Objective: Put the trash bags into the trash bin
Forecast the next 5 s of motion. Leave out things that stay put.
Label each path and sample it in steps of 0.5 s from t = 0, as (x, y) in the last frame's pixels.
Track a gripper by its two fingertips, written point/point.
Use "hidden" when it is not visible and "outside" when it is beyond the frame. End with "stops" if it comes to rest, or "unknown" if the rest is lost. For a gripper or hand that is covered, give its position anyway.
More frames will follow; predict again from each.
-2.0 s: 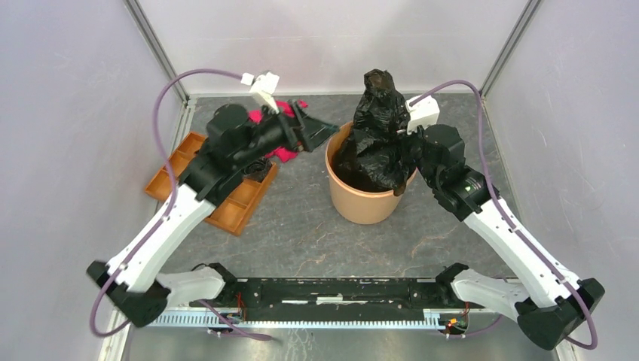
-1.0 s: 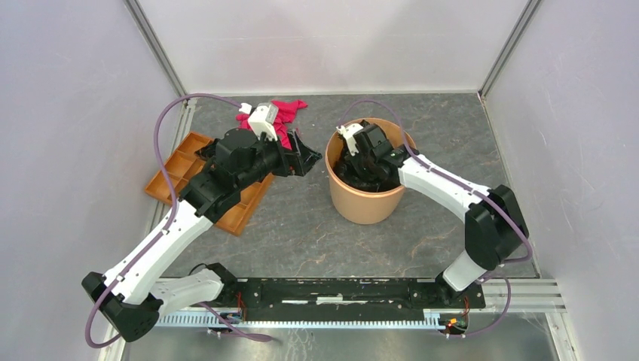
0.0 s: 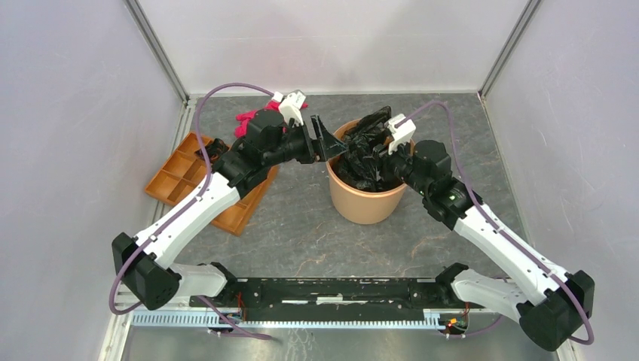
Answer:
robot's left gripper: (330, 149)/(347, 147) (331, 142)/(350, 139) (345, 132)/(357, 126) (363, 116)/(367, 115) (374, 111)/(374, 111) (393, 116)/(393, 116) (375, 127)/(393, 128) (356, 156)/(381, 163) (348, 157)/(362, 161) (343, 153)/(366, 158) (353, 161)/(365, 164)
robot's right gripper: (364, 157)/(374, 151) (372, 143)/(372, 143) (382, 137)/(382, 137) (378, 142)/(378, 142) (374, 151)/(392, 139) (367, 143)/(391, 129) (405, 141)/(405, 141) (412, 134)/(413, 134) (412, 139)/(413, 139) stops

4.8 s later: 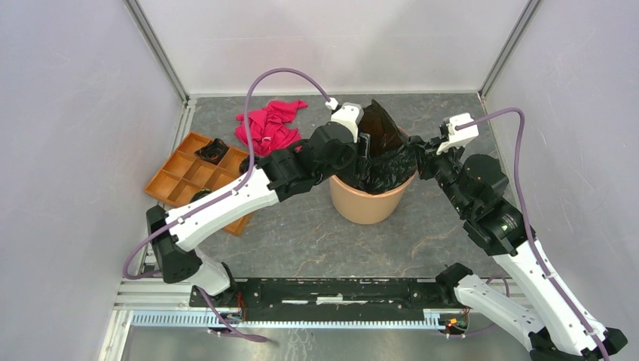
black trash bag: (377, 153) (377, 153) (377, 154) (377, 154) (374, 153) (372, 158) (373, 162) (372, 168) (370, 173) stops
robot's left gripper: (352, 157)/(370, 162) (357, 157)/(357, 157) (355, 158)/(365, 161) (360, 162)/(361, 163) (327, 158)/(327, 158) (316, 184)/(316, 184) (320, 190)/(320, 190) (319, 199)/(319, 199) (300, 199)/(321, 198) (305, 161)/(332, 168) (324, 149)/(345, 153)
robot's right gripper: (414, 142)/(416, 141) (415, 145)/(416, 145) (415, 146)/(416, 145) (413, 148)/(415, 147) (421, 159)/(424, 158) (409, 176)/(424, 173) (414, 178)/(427, 175) (410, 190)/(422, 188) (403, 195)/(433, 186) (420, 172)/(450, 164) (405, 146)/(425, 142)

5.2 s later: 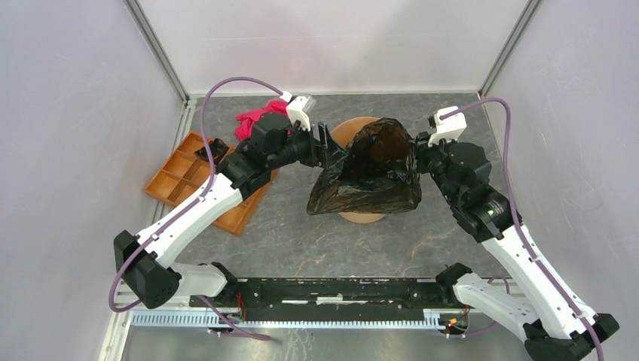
robot's left gripper: (329, 148)/(347, 152) (338, 152)/(343, 153) (327, 137)/(327, 137) (320, 121)/(320, 121) (314, 122)/(314, 122) (317, 142)/(317, 142) (303, 157)/(316, 150) (289, 165)/(302, 156) (311, 190)/(318, 179) (326, 190)/(326, 190) (323, 193)/(323, 193)
robot's right gripper: (411, 141)/(420, 138) (415, 127)/(415, 127) (418, 130)/(418, 130) (409, 126)/(409, 126) (407, 127)/(407, 127) (408, 132)/(408, 132) (414, 139)/(433, 138) (426, 159)/(454, 159) (411, 171)/(421, 171) (406, 179)/(406, 179) (405, 186)/(405, 186)

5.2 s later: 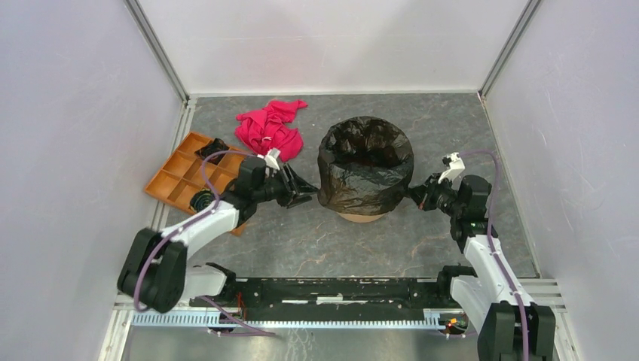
black trash bag: (365, 167) (365, 167) (364, 168) (363, 169) (364, 170) (364, 170) (364, 170) (375, 175) (411, 188) (451, 192) (472, 189)
orange trash bin: (364, 170) (364, 170) (364, 170) (364, 170) (364, 170) (364, 170) (364, 170) (375, 175) (410, 189) (450, 196) (471, 193)
robot's left gripper: (311, 197)/(318, 191) (312, 201)/(321, 194) (328, 198)/(328, 198) (324, 198)/(324, 198) (308, 202)/(320, 196) (287, 190)/(306, 184) (282, 172)/(303, 169) (281, 171)/(303, 168) (287, 172)/(308, 170) stops
robot's right gripper: (406, 190)/(406, 190) (408, 183)/(408, 183) (408, 184)/(408, 184) (406, 186)/(407, 186) (409, 191)/(429, 191) (415, 157)/(444, 152) (391, 148)/(420, 139) (412, 154)/(415, 153) (461, 181)/(461, 181) (498, 214)/(498, 214) (516, 215)/(516, 215)

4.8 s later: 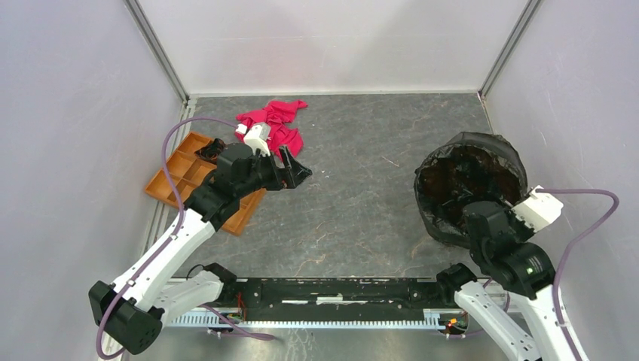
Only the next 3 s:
black trash bag: (470, 190) (476, 186) (481, 180) (479, 191) (489, 187) (499, 183) (503, 182)
orange trash bin: (469, 194) (473, 190) (479, 184) (477, 194) (486, 190) (496, 185) (500, 183)
robot's left gripper: (289, 173)/(310, 171) (287, 170)/(308, 169) (289, 171)/(309, 169) (289, 171)/(310, 170) (289, 171)/(309, 170) (272, 141)/(296, 141) (196, 120)/(223, 123)
robot's right gripper: (513, 217)/(513, 217) (516, 215)/(516, 215) (519, 212)/(519, 212) (515, 215)/(519, 218) (523, 198)/(555, 227) (578, 188)/(624, 209) (511, 145)/(562, 147)

